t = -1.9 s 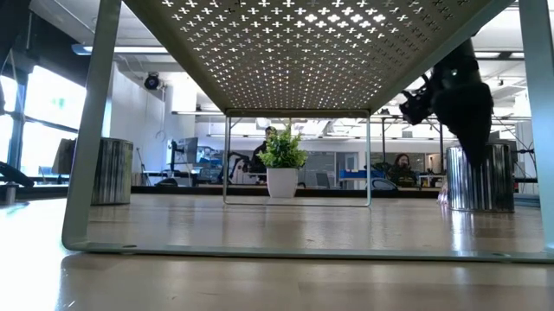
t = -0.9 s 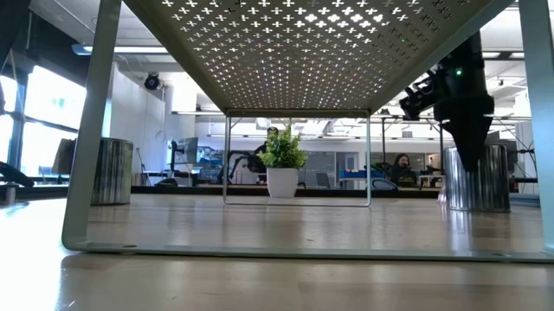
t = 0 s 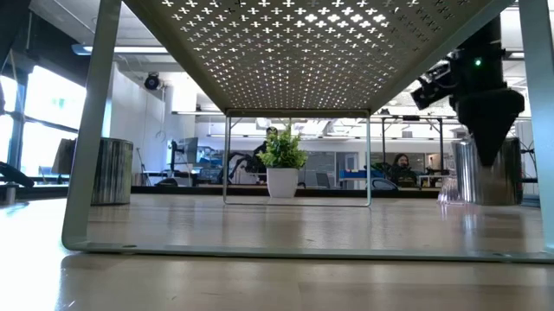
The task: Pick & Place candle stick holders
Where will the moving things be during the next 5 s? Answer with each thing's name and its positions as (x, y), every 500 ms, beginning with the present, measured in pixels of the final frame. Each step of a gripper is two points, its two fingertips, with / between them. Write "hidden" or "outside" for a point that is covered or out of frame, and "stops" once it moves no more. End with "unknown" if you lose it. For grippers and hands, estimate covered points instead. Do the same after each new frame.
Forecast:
ribbed silver candle holder: (487, 172) (471, 108) (442, 78) (419, 54) hidden hidden hidden hidden hidden hidden hidden
robot's left gripper: (235, 22)/(230, 3) (235, 20)/(229, 1) outside outside outside outside (143, 18)/outside stops
robot's right gripper: (479, 174)/(473, 159) (460, 111)/(457, 103) (426, 50)/(424, 57) (409, 36)/(406, 46) (356, 5)/(353, 20) (350, 31)/(349, 43) (344, 40)/(343, 55) (338, 48)/(336, 60) (330, 49)/(330, 62) (326, 48)/(327, 62) (331, 43)/(328, 61)

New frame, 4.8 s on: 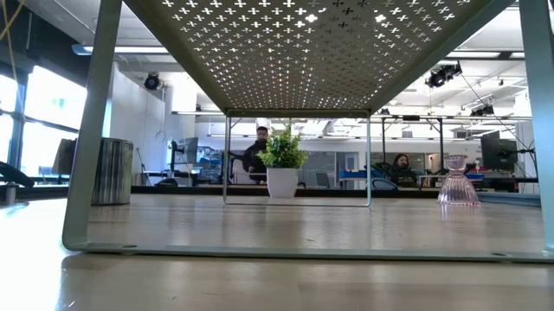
robot's right gripper: (332, 43)/(329, 61) (328, 46)/(326, 61) (323, 45)/(323, 60) (321, 47)/(322, 63) (315, 44)/(316, 61) (315, 56)/(315, 74) (314, 54)/(311, 72) (313, 54)/(311, 73) (316, 51)/(312, 68) (315, 50)/(311, 67) (309, 32)/(306, 53)

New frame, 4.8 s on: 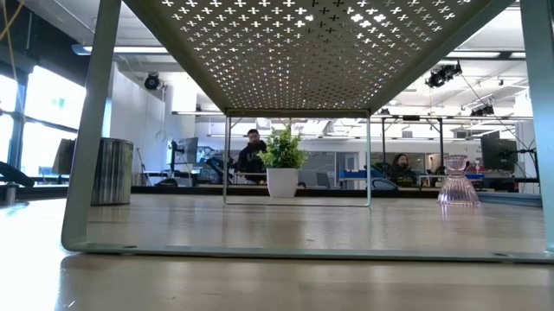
robot's left gripper: (142, 18)/outside (143, 18)/outside (157, 14)/outside (171, 8)/outside stops
robot's right gripper: (312, 45)/(309, 64) outside/(302, 16) outside/(380, 4) (401, 41)/(430, 48) (429, 83)/(462, 90) (428, 121)/(465, 130) (439, 145)/(480, 150) (432, 159)/(473, 166) (428, 170)/(468, 173) (423, 178)/(463, 178) (430, 179)/(459, 178)

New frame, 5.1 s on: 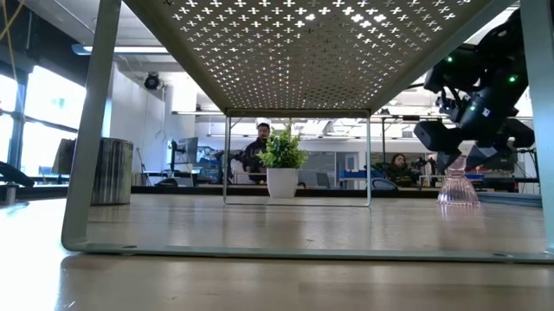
pink glass candlestick holder: (457, 182) (413, 181) (401, 182) (396, 182) stops
robot's right gripper: (434, 180)/(458, 179) (438, 174)/(438, 174) (437, 176)/(437, 176) (407, 144)/(412, 145) (365, 108)/(369, 112) (365, 106)/(369, 111) (359, 106)/(381, 125) (377, 130)/(408, 141) (382, 155)/(415, 162) (380, 166)/(413, 173) (379, 161)/(410, 168)

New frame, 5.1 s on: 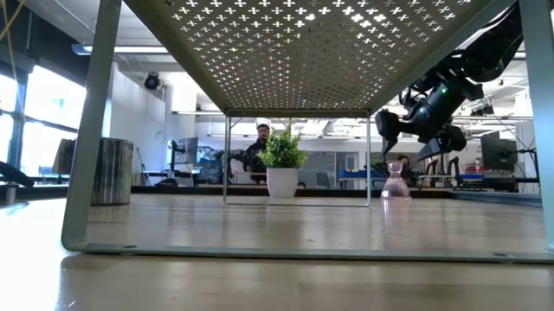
pink glass candlestick holder: (396, 182) (396, 182) (396, 182) (396, 182) (389, 182) (381, 181) stops
robot's right gripper: (379, 161)/(410, 168) (372, 174)/(403, 178) (374, 178)/(407, 182) (376, 178)/(401, 181) (377, 179)/(393, 181) (379, 180)/(380, 181) (381, 182)/(381, 182) (373, 178)/(373, 178) (369, 126)/(376, 129) (359, 123)/(370, 128) (352, 122)/(361, 129)

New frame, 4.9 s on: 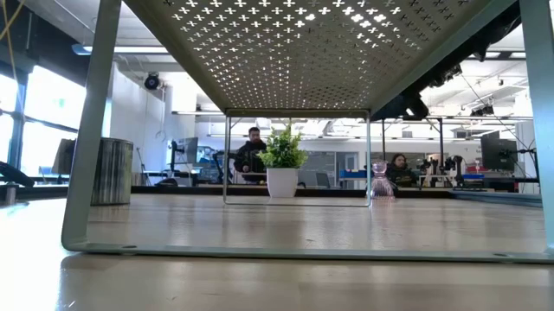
robot's right gripper: (351, 122)/(359, 128) (347, 115)/(356, 122) (343, 107)/(359, 120) (344, 107)/(369, 128) (354, 117)/(382, 128) (362, 147)/(394, 154) (365, 165)/(397, 169) (366, 166)/(398, 170) (369, 167)/(396, 171) (365, 178)/(390, 183) (363, 177)/(383, 182)

